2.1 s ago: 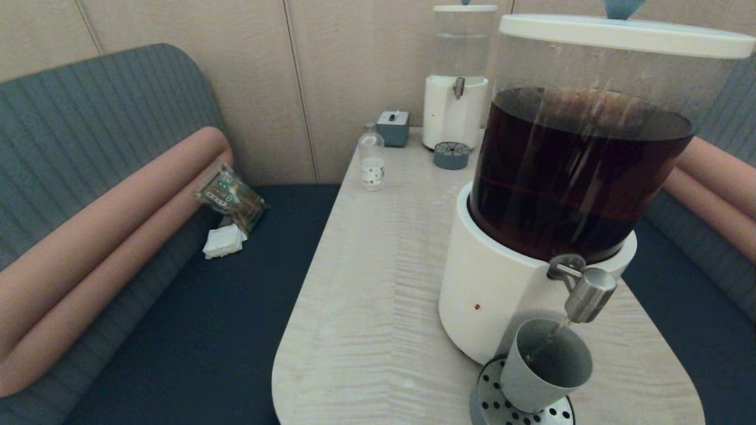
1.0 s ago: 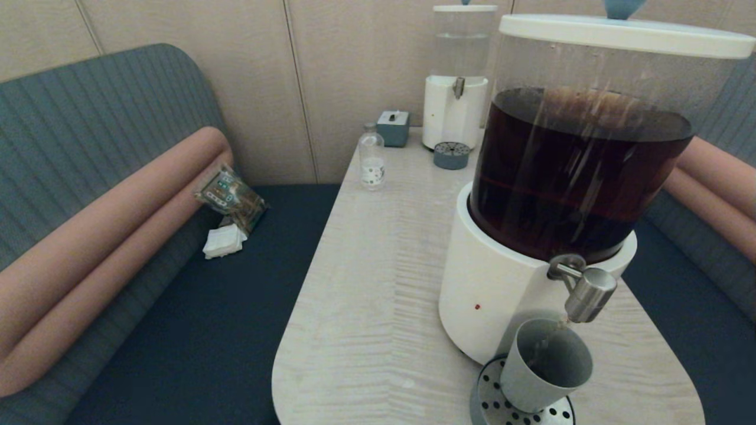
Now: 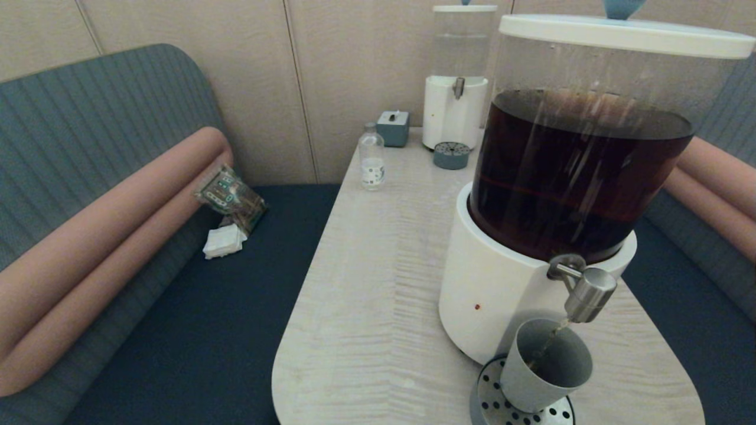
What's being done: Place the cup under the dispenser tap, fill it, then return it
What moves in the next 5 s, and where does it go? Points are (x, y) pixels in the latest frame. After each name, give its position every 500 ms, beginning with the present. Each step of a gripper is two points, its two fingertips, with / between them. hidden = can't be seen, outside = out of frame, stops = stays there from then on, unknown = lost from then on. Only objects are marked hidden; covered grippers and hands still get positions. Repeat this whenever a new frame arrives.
robot's left gripper: outside outside outside outside outside outside (124, 78)/(123, 79) (283, 212)/(284, 213) (445, 231)/(445, 233) (505, 266)/(506, 268) (531, 278)/(531, 280)

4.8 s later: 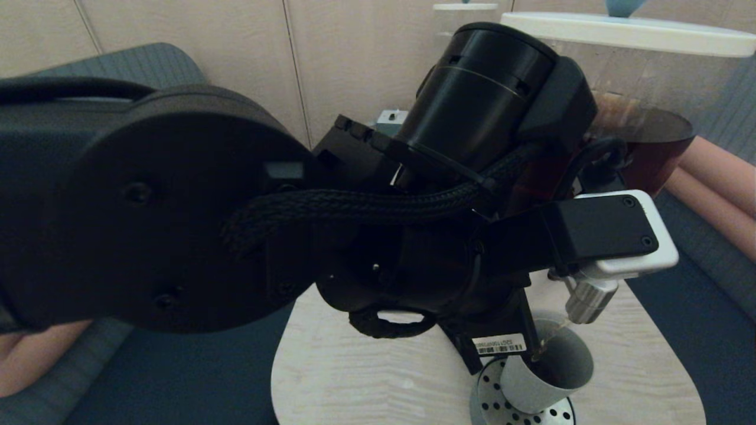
robot's left gripper: (521, 278)/(522, 280) (547, 269)/(547, 271) (556, 270)/(556, 272) (563, 261)/(564, 263) (577, 252)/(578, 254) (581, 253)/(582, 255) (558, 249)/(559, 251) (495, 202)/(497, 204) (243, 212)/(244, 213) (179, 383)/(179, 385) (200, 361)/(199, 412)

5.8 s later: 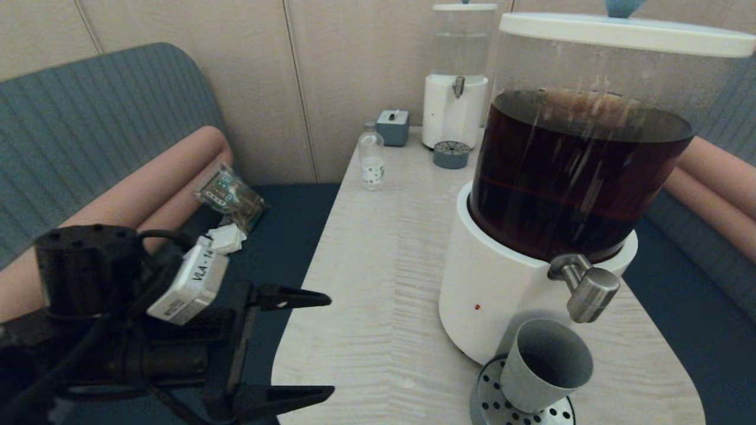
robot's left gripper: (328, 297)/(331, 383) (396, 305)/(397, 394) (438, 328)/(437, 424) (461, 336)/outside (480, 342)/outside (492, 338)/outside (493, 326)/(507, 411) (495, 320)/(514, 402) (505, 326)/(524, 410) (515, 332)/(534, 417) (524, 334)/(543, 418)

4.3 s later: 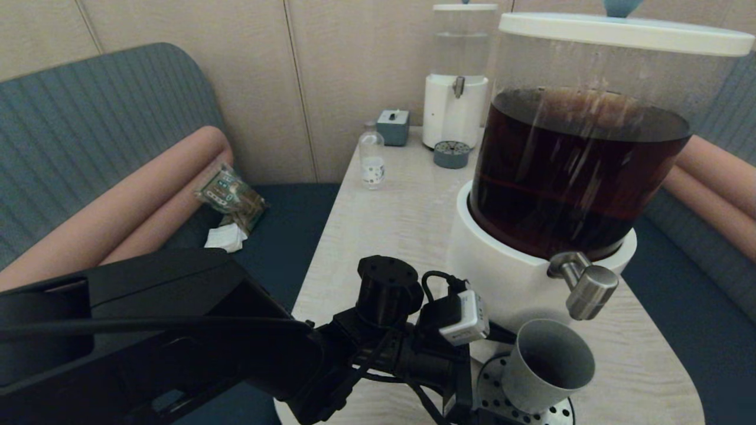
grey cup: (547, 366) (551, 371) (554, 373) (555, 374) (555, 374) (555, 374) (555, 375) (554, 375) (548, 376) (541, 379) (512, 367)
robot's left gripper: (512, 329)/(531, 414) (520, 333)/(539, 418) (525, 334)/(547, 416) (528, 334)/(551, 414) (530, 334)/(553, 412) (530, 333)/(555, 410) (536, 335)/(563, 411) (542, 344)/(560, 396) (543, 350)/(560, 399) (536, 357)/(554, 411) (515, 344)/(535, 401)

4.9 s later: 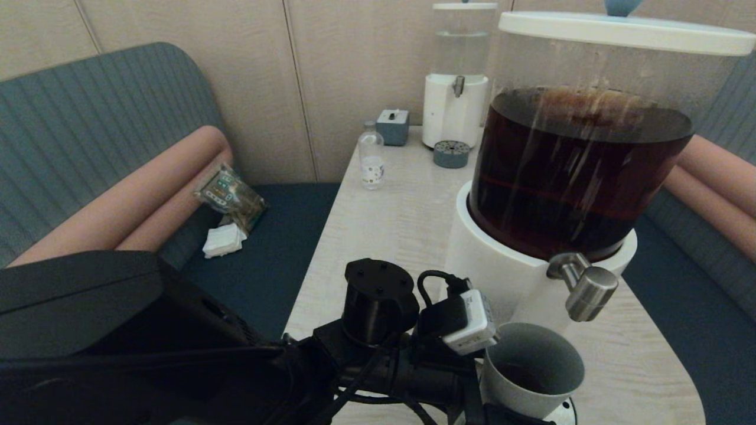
grey cup: (530, 378) (462, 336) (376, 279) (323, 231) (337, 223) (337, 240) (338, 250) (342, 254) stops
robot's left gripper: (526, 351)/(546, 410) (465, 316)/(486, 365) (360, 261)/(385, 290) (325, 218)/(351, 238) (341, 211)/(364, 223) (336, 233)/(357, 243) (339, 246)/(359, 256) (339, 247)/(366, 261) (334, 246)/(366, 263) (316, 253)/(352, 273) (280, 249)/(323, 278)

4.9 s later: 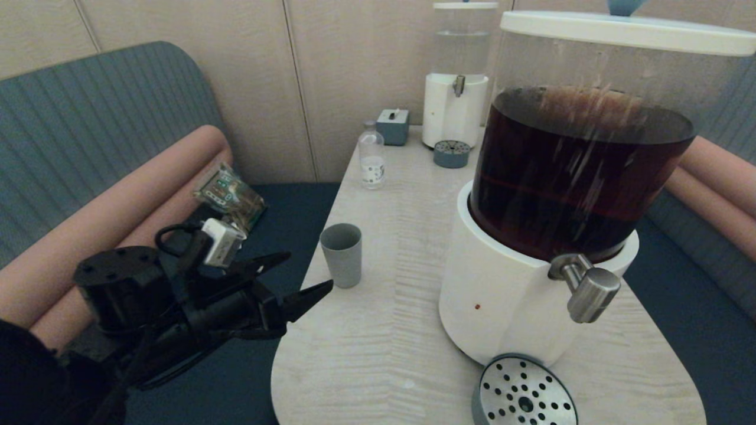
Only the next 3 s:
robot's left gripper: (287, 251)/(329, 278) (220, 258)/(258, 290) (97, 252)/(98, 253) outside outside outside outside

